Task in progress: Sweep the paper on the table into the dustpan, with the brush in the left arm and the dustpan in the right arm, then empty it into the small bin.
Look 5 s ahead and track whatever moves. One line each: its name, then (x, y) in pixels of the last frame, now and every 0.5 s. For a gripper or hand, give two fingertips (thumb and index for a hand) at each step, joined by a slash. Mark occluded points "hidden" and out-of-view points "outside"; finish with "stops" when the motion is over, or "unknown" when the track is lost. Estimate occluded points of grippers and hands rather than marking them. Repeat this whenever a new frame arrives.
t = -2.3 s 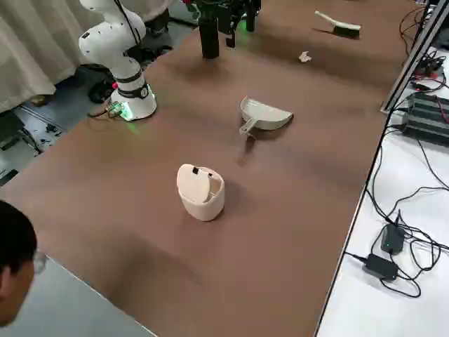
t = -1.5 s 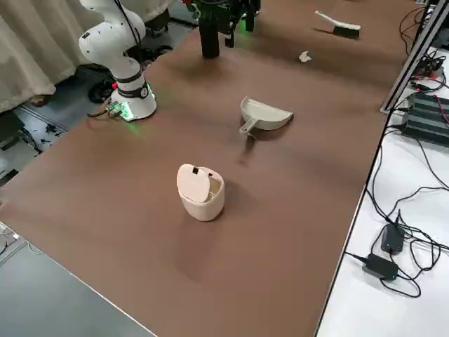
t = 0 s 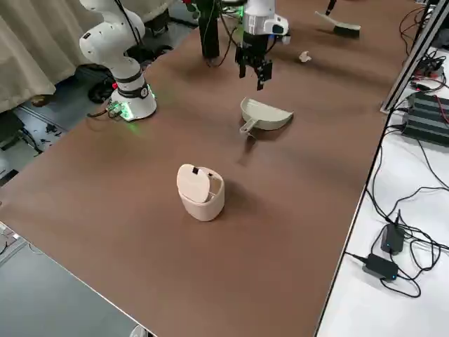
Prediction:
pale green dustpan: (266, 116) (266, 116) (266, 116) (266, 116) (266, 116) (266, 116) (266, 116) (266, 116) (273, 103) (281, 91) (286, 84)
white brush with dark bristles: (341, 27) (342, 26) (343, 25) (342, 23) (338, 22) (333, 22) (323, 27) (312, 33) (307, 39) (302, 44) (297, 51)
robot's left gripper: (327, 14)/(329, 8) (324, 20)/(326, 15) (324, 19)/(325, 16) (326, 17)/(326, 15) (322, 13)/(323, 11) (317, 12)/(318, 10) (305, 16)/(307, 14) (294, 22)/(296, 19) (291, 26)/(293, 23) (284, 34)/(286, 31) (275, 42)/(277, 39)
robot's right gripper: (259, 89)/(243, 78) (261, 110)/(242, 100) (259, 122)/(241, 112) (259, 126)/(241, 116) (257, 131)/(239, 120) (256, 131)/(240, 122) (252, 130)/(244, 126) (250, 127)/(244, 124) (264, 112)/(257, 109) (272, 92)/(265, 90) (274, 88)/(268, 85)

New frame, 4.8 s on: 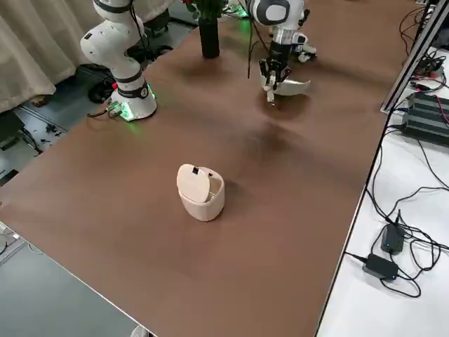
pale green dustpan: (286, 84) (288, 84) (290, 81) (290, 80) (290, 80) (290, 80) (293, 78) (295, 75) (298, 72) (301, 71) (300, 75)
white brush with dark bristles: (299, 48) (295, 56) (291, 60) (287, 64) (292, 62) (299, 58) (311, 46) (325, 31) (338, 16) (334, 18) (329, 22)
crumpled white paper: (304, 57) (300, 62) (297, 67) (295, 71) hidden hidden hidden hidden hidden hidden (301, 73)
robot's left gripper: (278, 38)/(279, 35) (272, 47)/(274, 44) (269, 51)/(271, 48) (264, 56)/(266, 54) (264, 58)/(266, 56) (274, 53)/(276, 51) (294, 38)/(295, 35) (315, 17)/(317, 14) (323, 3)/(325, 1) (316, 6)/(317, 5) (313, 10)/(314, 8)
robot's right gripper: (274, 89)/(267, 86) (275, 88)/(269, 85) (278, 85)/(272, 83) (278, 85)/(272, 83) (278, 86)/(272, 84) (278, 86)/(272, 84) (281, 87)/(275, 85) (284, 89)/(278, 87) (284, 87)/(278, 84) (281, 83)/(275, 79) (281, 82)/(275, 77)

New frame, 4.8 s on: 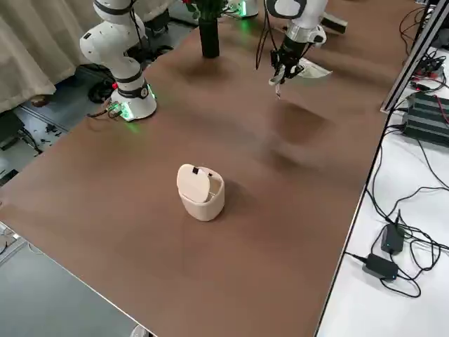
pale green dustpan: (303, 70) (296, 81) (289, 92) (284, 102) (285, 113) (283, 122) (269, 127) (256, 133) (247, 136) (240, 137) (234, 139)
crumpled white paper: (303, 68) (298, 81) (293, 94) (291, 106) (293, 115) (291, 123) (274, 129) (256, 135) (243, 141) (232, 148) (222, 155)
robot's left gripper: (313, 9)/(314, 7) (312, 13)/(313, 11) (312, 15)/(313, 13) (313, 15)/(314, 13) (313, 15)/(316, 11) (324, 6)/outside outside outside outside outside outside
robot's right gripper: (281, 82)/(276, 78) (275, 78)/(269, 73) (253, 95)/(249, 88) (242, 105)/(239, 98) (237, 107)/(238, 100) (238, 105)/(242, 98) (235, 100)/(242, 94) (229, 97)/(237, 93) (209, 103)/(217, 99) (209, 99)/(218, 96) (210, 97)/(218, 93)

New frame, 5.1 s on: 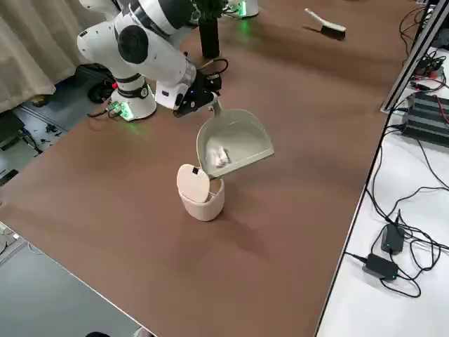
pale green dustpan: (233, 139) (233, 137) (233, 136) (249, 124) (268, 106) (286, 83) (283, 76) (275, 81) (266, 94) (263, 105) (261, 116)
human hand: outside outside outside outside outside outside (16, 315)/(18, 290) (17, 308)/(19, 281) (18, 297)/(21, 266) (13, 311)/(16, 289) (7, 332)/(11, 322)
robot's right gripper: (209, 97)/(217, 93) (206, 95)/(214, 90) (207, 93)/(214, 88) (215, 90)/(223, 85) (230, 76)/(237, 71) (246, 66)/(250, 60) (250, 79)/(249, 73) (252, 94)/(246, 91) (250, 112)/(244, 109) (247, 119)/(240, 117) (247, 130)/(240, 128)

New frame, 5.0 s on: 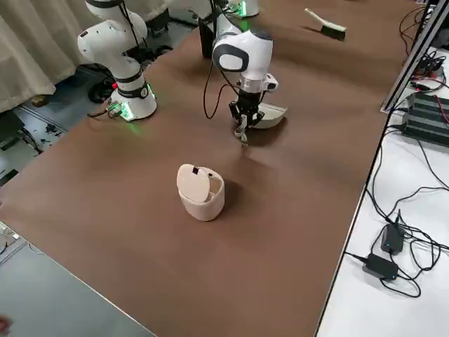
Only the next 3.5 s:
robot's right gripper: (247, 130)/(240, 128) (246, 134)/(240, 131) (250, 135)/(238, 130) (260, 131)/(240, 121) (271, 106)/(251, 92) (269, 69)/(262, 54) (253, 30)/(262, 18) (230, 42)/(245, 27)

